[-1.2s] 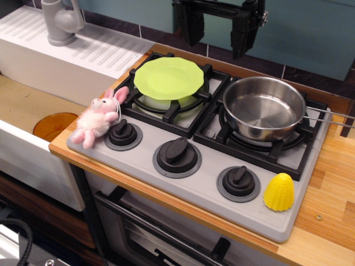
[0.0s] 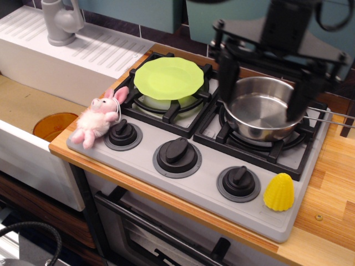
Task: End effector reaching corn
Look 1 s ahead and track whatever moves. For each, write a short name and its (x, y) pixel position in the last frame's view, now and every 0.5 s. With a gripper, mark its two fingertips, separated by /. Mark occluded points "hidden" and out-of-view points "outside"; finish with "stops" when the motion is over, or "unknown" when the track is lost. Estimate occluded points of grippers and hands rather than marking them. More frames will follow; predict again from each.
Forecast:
black robot gripper: (227, 101)/(292, 121) (252, 130)/(313, 149) (253, 145)/(307, 165)

